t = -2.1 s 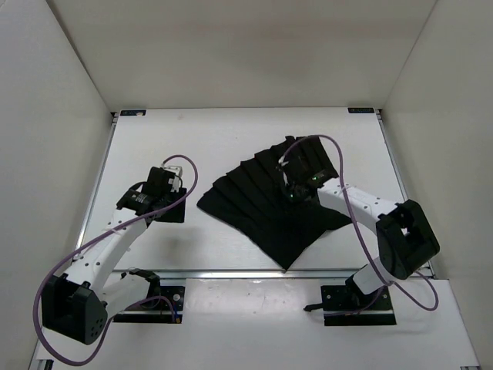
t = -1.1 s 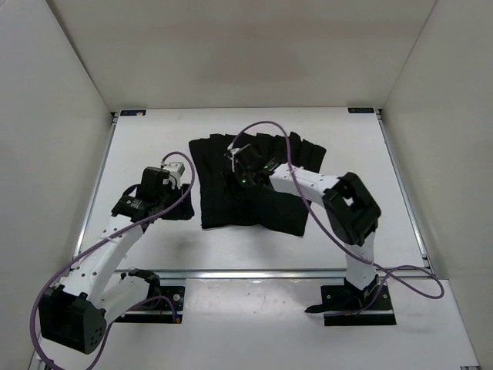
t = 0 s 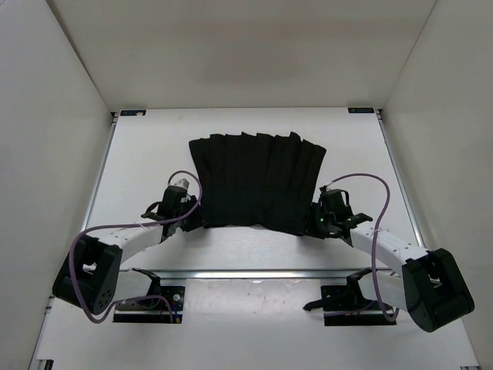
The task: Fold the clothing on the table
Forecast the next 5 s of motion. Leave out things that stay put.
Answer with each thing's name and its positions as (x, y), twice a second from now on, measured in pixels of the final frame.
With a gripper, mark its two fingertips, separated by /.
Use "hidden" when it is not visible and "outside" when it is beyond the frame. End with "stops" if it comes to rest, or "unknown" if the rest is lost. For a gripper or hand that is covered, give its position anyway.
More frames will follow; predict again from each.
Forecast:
black pleated skirt: (255, 181) (256, 176) (251, 176) (244, 181) (250, 197) (257, 209) (255, 167) (253, 151) (250, 185) (254, 188) (257, 202)
robot's left gripper: (204, 223)/(209, 221) (203, 215)/(204, 214) (210, 127)/(211, 126) (201, 216)/(202, 216) (200, 236)/(201, 235) (201, 244)/(202, 243) (201, 195)/(202, 195) (191, 99)/(193, 98) (201, 227)/(202, 227) (202, 222)/(203, 222) (198, 220)/(199, 220)
robot's right gripper: (299, 231)/(302, 232) (307, 215)/(307, 215) (303, 133)/(303, 133) (305, 199)/(305, 199) (305, 235)/(305, 235) (315, 249)/(315, 249) (313, 200)/(313, 200) (325, 101)/(325, 101) (306, 218)/(306, 218) (312, 219)/(312, 219) (323, 225)/(323, 225)

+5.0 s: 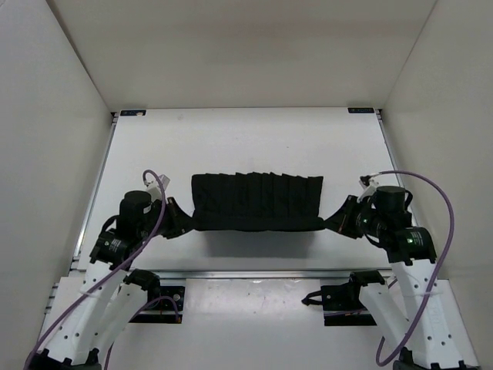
black pleated skirt: (257, 202) (245, 214) (245, 210) (245, 210) (245, 210) (245, 210) (244, 209) (244, 204) (249, 193) (258, 195) (264, 200)
robot's left gripper: (198, 219)/(199, 218) (200, 204)/(201, 203) (200, 201)/(201, 201) (199, 206)/(200, 206) (199, 207)/(200, 207) (199, 208)/(200, 208) (199, 208)/(200, 208) (198, 209)/(199, 208) (194, 206)/(195, 206) (196, 209)/(197, 208) (202, 193)/(203, 193)
robot's right gripper: (324, 224)/(324, 224) (316, 205)/(316, 205) (260, 243)/(266, 236) (246, 267)/(249, 253) (245, 274)/(247, 258) (243, 277)/(244, 263) (236, 274)/(237, 265) (234, 259)/(234, 259) (275, 214)/(275, 214) (307, 210)/(307, 210) (312, 207)/(312, 207)

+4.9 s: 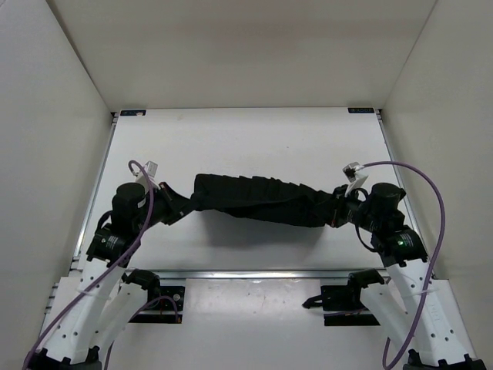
black pleated skirt: (263, 200) (264, 199) (266, 197) (266, 197) (271, 194) (272, 193) (271, 194) (267, 199) (261, 207) stops
robot's left gripper: (200, 199)/(201, 198) (215, 178)/(216, 177) (213, 173)/(227, 162) (202, 179)/(217, 171) (212, 181)/(224, 176) (215, 173)/(228, 169) (232, 179)/(232, 179) (224, 189)/(225, 188) (212, 212)/(215, 211) (199, 211)/(212, 206) (193, 237)/(208, 230)
robot's right gripper: (311, 208)/(311, 208) (318, 203)/(318, 203) (318, 195)/(321, 197) (322, 185)/(334, 190) (321, 202)/(330, 207) (319, 204)/(328, 209) (316, 210)/(325, 215) (322, 208)/(322, 208) (312, 205)/(319, 209) (319, 200)/(330, 206) (318, 218)/(331, 227)

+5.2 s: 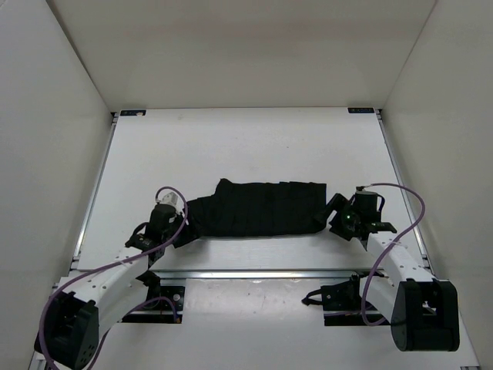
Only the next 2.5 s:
black pleated skirt: (260, 209) (262, 202) (266, 192) (259, 190) stops
robot's left gripper: (192, 236)/(207, 229) (206, 225)/(206, 225) (232, 212)/(232, 212) (233, 210)/(233, 210) (217, 220)/(229, 214) (197, 215)/(216, 207)
robot's right gripper: (314, 218)/(328, 228) (324, 221)/(324, 221) (299, 170)/(299, 170) (244, 197)/(244, 197) (229, 198)/(238, 195) (272, 174)/(282, 173)

